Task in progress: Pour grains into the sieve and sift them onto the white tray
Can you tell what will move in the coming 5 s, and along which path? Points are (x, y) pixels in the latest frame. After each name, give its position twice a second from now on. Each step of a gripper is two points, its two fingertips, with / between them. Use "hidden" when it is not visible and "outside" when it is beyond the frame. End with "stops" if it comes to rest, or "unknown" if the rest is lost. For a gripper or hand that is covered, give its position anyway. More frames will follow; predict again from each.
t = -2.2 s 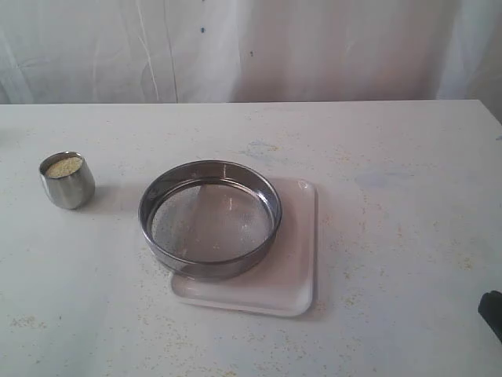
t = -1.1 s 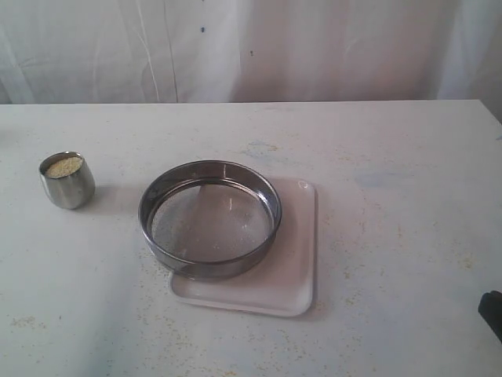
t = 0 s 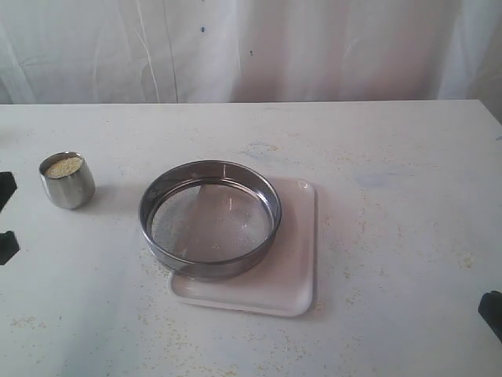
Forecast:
small steel cup: (67, 181) (67, 181) (67, 181) (67, 181) (69, 180) (75, 175) (78, 172) stops
yellow grains: (64, 168) (64, 168) (64, 168) (64, 168) (65, 167) (71, 163) (74, 161) stops
robot's left gripper: outside outside outside/(10, 199) outside/(43, 193) outside/(50, 186) (9, 177)/(61, 167) (2, 183)/(54, 171) (8, 174)/(59, 163) (12, 170)/(62, 159) (8, 164)/(58, 153) (12, 166)/(61, 155)

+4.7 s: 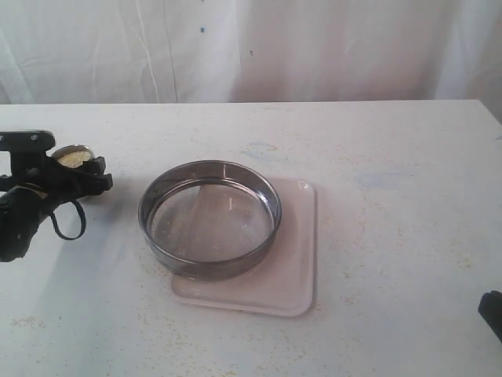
small steel cup: (78, 172) (78, 172) (78, 172) (79, 176) (80, 184) (81, 191) (79, 186) (77, 181) (96, 172) (144, 152) (168, 157)
yellow grains: (74, 161) (74, 161) (75, 161) (77, 164) (79, 172) (80, 178) (77, 173) (75, 168) (95, 158) (147, 142) (177, 155)
robot's left gripper: (9, 167)/(59, 156) (14, 170)/(63, 159) (13, 166)/(62, 155) (17, 163)/(63, 153) (23, 165)/(69, 158) (30, 178)/(76, 173) (28, 183)/(74, 177) (24, 168)/(71, 164) (43, 150)/(92, 150) (95, 122)/(142, 135) (135, 118)/(173, 151)

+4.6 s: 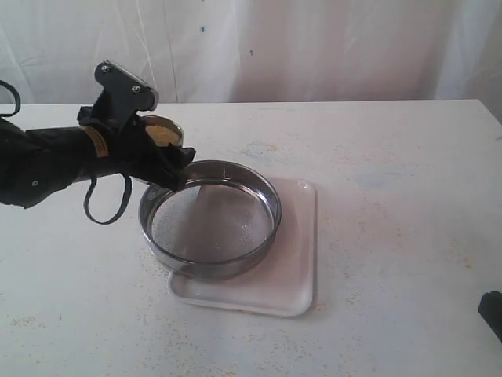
small steel cup: (155, 148) (172, 159) (188, 170) (191, 173) (194, 176) (199, 179) (201, 181) (203, 178) (205, 181) (205, 176) (208, 164)
yellow grains: (159, 138) (181, 159) (203, 180) (207, 185) (213, 197) (223, 217) (228, 231) stops
robot's left gripper: (106, 118)/(152, 136) (140, 123)/(176, 157) (153, 141)/(179, 183) (158, 144)/(181, 188) (158, 141)/(178, 187) (163, 146)/(173, 196) (169, 151)/(169, 202) (180, 145)/(167, 195) (185, 155)/(162, 201) (190, 147)/(161, 190) (200, 134)/(168, 174)

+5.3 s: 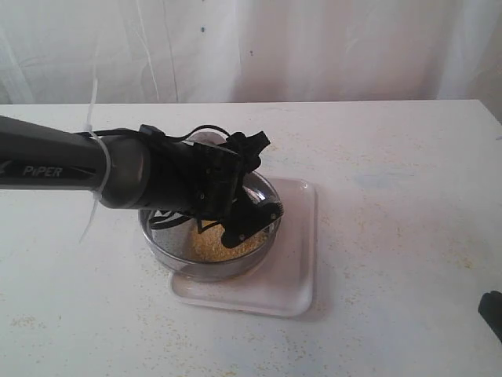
small steel cup: (209, 163) (212, 158) (215, 156) (205, 144) (129, 105) (36, 172) (33, 206) (43, 216) (47, 216) stops
robot's left gripper: (199, 139)/(163, 175) (200, 135)/(160, 169) (212, 129)/(171, 164) (200, 120)/(173, 167) (80, 50)/(129, 98) outside/(18, 156) outside/(30, 188) outside/(40, 195) outside/(43, 195) outside/(47, 195) outside/(53, 193)

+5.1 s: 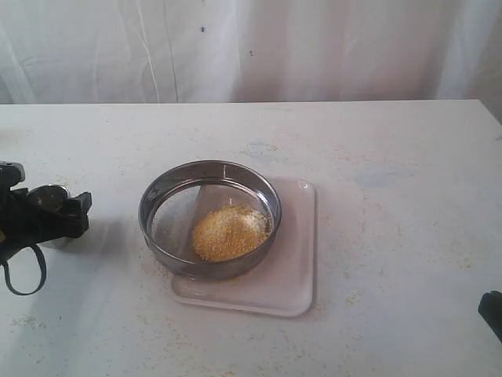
robot's left gripper: outside/(50, 189) outside/(23, 183) outside outside outside outside outside outside outside stops
robot's right gripper: (490, 306)/(490, 306) (490, 306)/(490, 306) (490, 306)/(490, 306) (490, 306)/(490, 306) (490, 306)/(490, 306) (490, 306)/(490, 306) (490, 306)/(490, 306) (490, 306)/(490, 306) (490, 306)/(490, 306) (491, 305)/(491, 305) outside

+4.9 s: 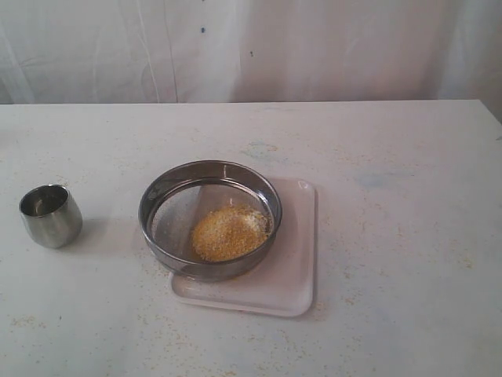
round metal sieve: (210, 219) (210, 219) (210, 219) (210, 219) (210, 219) (210, 219) (210, 219) (210, 219) (212, 224) (223, 213) (236, 203)
yellow grains: (230, 233) (230, 233) (230, 233) (230, 233) (230, 233) (230, 233) (230, 233) (230, 233) (232, 237) (240, 229) (248, 222)
robot's right gripper: outside outside outside (367, 212)/(384, 192) (284, 145)/(312, 127) (248, 164)/(272, 154) (239, 195)/(261, 184) (248, 200)/(259, 193) (254, 196)/(256, 194) (275, 180)/(277, 179) (280, 173)/(282, 172)

